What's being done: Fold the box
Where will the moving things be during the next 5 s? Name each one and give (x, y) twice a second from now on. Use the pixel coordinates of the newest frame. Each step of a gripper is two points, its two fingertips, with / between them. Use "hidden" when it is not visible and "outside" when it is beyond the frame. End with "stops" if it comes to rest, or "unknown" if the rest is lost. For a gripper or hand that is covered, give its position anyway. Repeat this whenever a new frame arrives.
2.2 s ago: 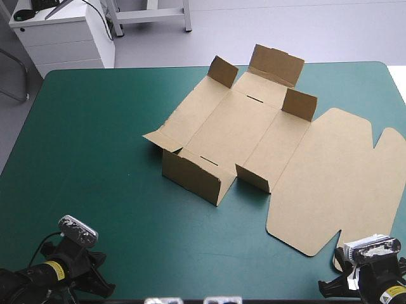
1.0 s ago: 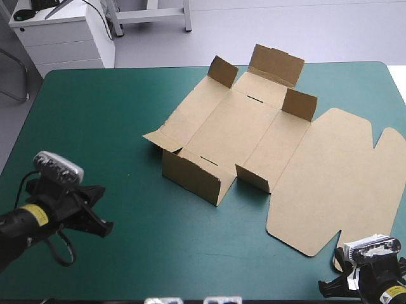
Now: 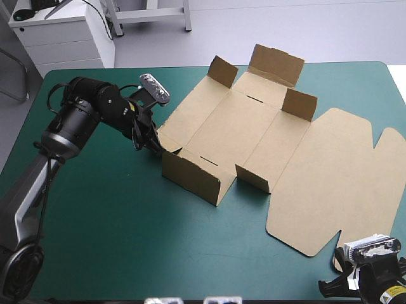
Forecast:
brown cardboard box: (282, 153) (282, 153) (282, 153) (282, 153) (279, 153) (271, 151) (263, 149) (245, 159) (224, 172) (227, 178) (230, 183)
left gripper: (162, 153)/(157, 141) (158, 136)/(156, 126) (154, 118)/(154, 112) (163, 122)/(165, 117) (169, 127)/(171, 121) (166, 124)/(168, 117) (163, 121)/(165, 112) (149, 138)/(151, 130) (126, 167)/(129, 159) (126, 185)/(127, 177) (124, 187)/(129, 175)

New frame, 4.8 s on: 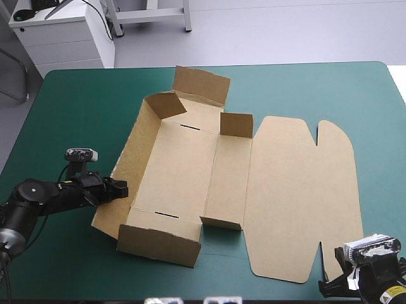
brown cardboard box: (230, 182) (229, 184) (229, 184) (229, 184) (229, 184) (231, 182) (235, 179) (236, 181) (237, 184) (240, 195) (237, 204)
left gripper: (128, 194)/(128, 186) (118, 177)/(131, 162) (109, 164)/(120, 157) (110, 179)/(121, 174) (115, 191)/(125, 187) (131, 190)/(137, 185) (136, 182)/(140, 174) (151, 164)/(151, 145) (167, 146)/(162, 116) (177, 146)/(169, 99) (177, 158)/(176, 91)

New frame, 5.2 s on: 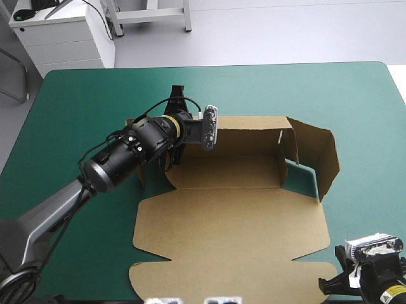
brown cardboard box: (235, 208) (234, 206) (233, 205) (233, 205) (232, 205) (229, 205) (228, 206) (226, 205) stops
left gripper: (177, 162)/(178, 87) (178, 161)/(178, 87) (178, 161)/(177, 88) (177, 162)/(178, 90) (178, 162)/(177, 90) (178, 162)/(176, 90) (177, 162)/(175, 90) (175, 163)/(173, 91) stops
right gripper: (319, 282)/(336, 250) (318, 221)/(336, 197) (315, 158)/(334, 143) (301, 104)/(321, 101) (289, 99)/(305, 109) (287, 113)/(303, 122) (286, 138)/(298, 140) (282, 171)/(288, 157) (282, 187)/(277, 168) (281, 192)/(271, 173) (278, 191)/(267, 173)

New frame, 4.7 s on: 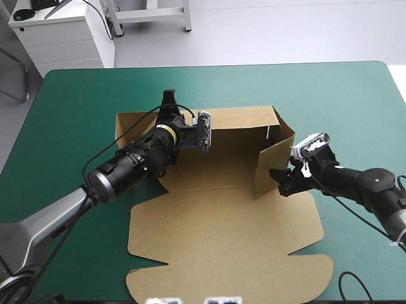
right gripper: (280, 191)/(270, 172) (277, 191)/(265, 173) (277, 193)/(271, 170) (276, 193)/(271, 171) (284, 166)/(285, 146) (294, 127)/(305, 114) (288, 127)/(301, 126) (281, 150)/(291, 145) (280, 173)/(277, 157) (277, 176)/(271, 159) (271, 174)/(268, 156)

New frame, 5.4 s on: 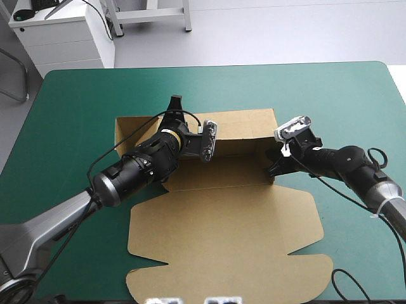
brown cardboard box: (223, 206) (223, 206) (226, 215) (228, 217) (228, 217) (231, 217) (240, 211) (247, 207) (246, 207) (242, 205) (242, 205)
left gripper: (171, 170)/(177, 97) (171, 171)/(176, 97) (165, 200)/(165, 119) (153, 221)/(145, 131) (143, 208)/(125, 117) (118, 165)/(69, 95) (97, 153)/(73, 114) (83, 145)/(76, 127) (84, 145)/(76, 127) (84, 145)/(76, 127) (82, 147)/(73, 130)
right gripper: (266, 172)/(266, 153) (264, 169)/(268, 151) (261, 170)/(265, 152) (261, 168)/(266, 151) (262, 168)/(267, 151) (265, 168)/(269, 151) (276, 161)/(283, 149) (278, 148)/(291, 145) (266, 131)/(284, 140) (260, 121)/(274, 132) (262, 112)/(275, 123)

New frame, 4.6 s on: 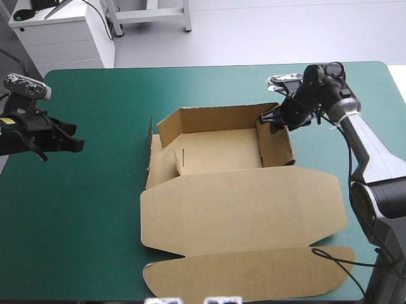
brown cardboard box: (242, 205) (242, 205) (242, 204) (241, 196) (242, 185) (245, 168) (245, 162) (249, 162) (254, 162) (257, 162) (257, 163)
left gripper: (84, 145)/(76, 127) (81, 148)/(72, 131) (82, 148)/(73, 131) (82, 149)/(73, 132) (85, 149)/(78, 133) (103, 145)/(100, 136) (124, 132)/(123, 127) (140, 129)/(139, 122) (161, 130)/(159, 124) (175, 127)/(174, 121) (182, 127)/(181, 120)
right gripper: (260, 118)/(273, 130) (263, 111)/(276, 122) (258, 128)/(270, 144) (263, 122)/(278, 134) (270, 115)/(287, 123) (286, 107)/(302, 111) (292, 103)/(307, 106) (294, 103)/(308, 107) (296, 104)/(311, 107) stops

